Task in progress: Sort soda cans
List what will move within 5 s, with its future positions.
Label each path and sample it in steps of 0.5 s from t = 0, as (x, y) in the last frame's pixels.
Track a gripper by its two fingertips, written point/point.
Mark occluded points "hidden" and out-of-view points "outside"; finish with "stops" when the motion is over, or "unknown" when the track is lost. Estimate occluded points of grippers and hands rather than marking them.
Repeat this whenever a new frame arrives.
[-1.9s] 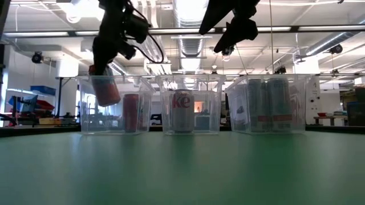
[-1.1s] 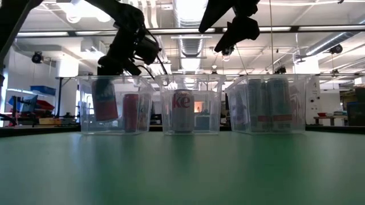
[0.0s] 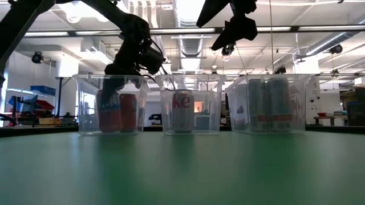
left gripper: (103, 106)/(110, 103) (106, 97)/(113, 96) (135, 80)/(132, 79) (144, 84)/(140, 85) (151, 85)/(147, 85) outside outside outside outside outside outside
right gripper: (197, 26)/(212, 50) (198, 25)/(212, 49) (199, 19)/(213, 46) (201, 13)/(217, 42) (206, 12)/(221, 43) (200, 14)/(216, 42) (187, 17)/(204, 42) (174, 20)/(193, 42) (182, 6)/(198, 28) (188, 3)/(201, 26) (193, 8)/(204, 31)

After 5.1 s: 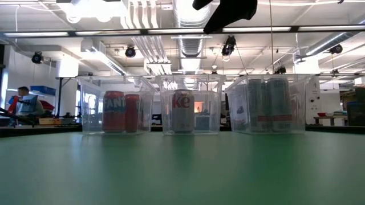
orange Fanta can: hidden hidden hidden hidden hidden (53, 41) (110, 63) (119, 77) (119, 89) (119, 99) (119, 107)
left gripper: outside outside outside outside outside (42, 38)/(57, 26) (113, 60)/(106, 57) (123, 74)/(116, 71) (125, 84)/(115, 83) (125, 92)/(115, 91) (126, 99)/(115, 98)
right gripper: (194, 9)/(204, 32) (196, 6)/(205, 33) (197, 3)/(205, 33) (195, 0)/(203, 31) (194, 0)/(203, 30) (189, 5)/(202, 35) (175, 17)/(198, 45) (162, 28)/(180, 54) (164, 27)/(181, 54) (163, 21)/(182, 52) (162, 13)/(183, 48)

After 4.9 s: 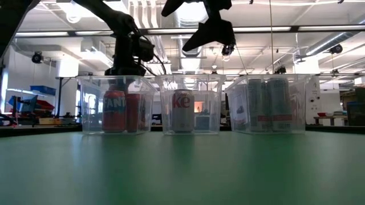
right gripper: (163, 16)/(183, 50) (160, 3)/(182, 41) (160, 7)/(184, 35) outside outside outside outside outside outside outside outside

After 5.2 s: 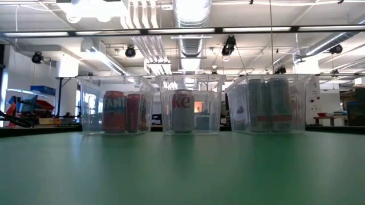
orange Fanta can: hidden hidden hidden (206, 71) (201, 85) (204, 98) (204, 102) (198, 103) stops
left gripper: outside outside outside (78, 0)/(80, 22) (75, 0)/(84, 29) (74, 4)/(87, 38) (94, 5)/(100, 29) (123, 1)/(116, 12) (181, 0)/(165, 16) (219, 17)/(196, 37) (221, 42)/(200, 57)
right gripper: outside outside outside (196, 50)/(230, 46) (188, 67)/(221, 63) (189, 82)/(220, 77) (191, 58)/(218, 59) (191, 10)/(214, 24) outside (268, 0)/(277, 10) (283, 6)/(289, 26)

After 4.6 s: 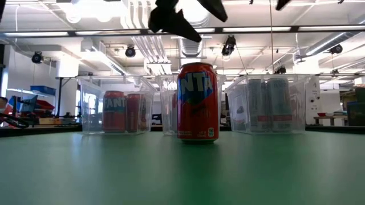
orange Fanta can: (197, 103) (197, 103) (197, 103) (196, 98) (193, 72) (161, 24) (132, 44) (133, 80) (132, 88) (131, 96) (131, 99)
left gripper: (226, 21)/(201, 42) (220, 47)/(200, 61) (215, 67)/(194, 75) (210, 80)/(188, 82) (209, 62)/(185, 60) (173, 17)/(152, 14) (142, 43)/(124, 39) (143, 79)/(125, 73) (141, 86)/(125, 81) (138, 94)/(124, 89) (137, 97)/(123, 93)
right gripper: (268, 0)/(277, 10) (287, 8)/(292, 30) (288, 9)/(293, 32) (287, 9)/(292, 32) (286, 8)/(292, 32) (283, 6)/(289, 31) (277, 0)/(280, 26) (279, 0)/(281, 26) (280, 0)/(282, 26) (281, 0)/(284, 26) (283, 0)/(285, 26)

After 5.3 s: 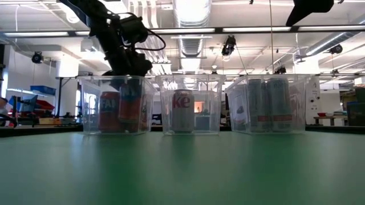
orange Fanta can: (131, 100) (131, 108) (132, 111) stops
left gripper: (137, 97)/(124, 93) (143, 91)/(129, 91) outside outside outside outside outside outside outside outside (176, 75)/(163, 74)
right gripper: (285, 0)/(287, 26) (286, 0)/(288, 25) (274, 4)/(274, 29) (256, 11)/(253, 36) (252, 7)/(249, 35) (251, 2)/(248, 32) (251, 1)/(247, 30) (251, 1)/(248, 28) (267, 1)/(267, 21) (282, 0)/(287, 13) (297, 0)/(305, 6)

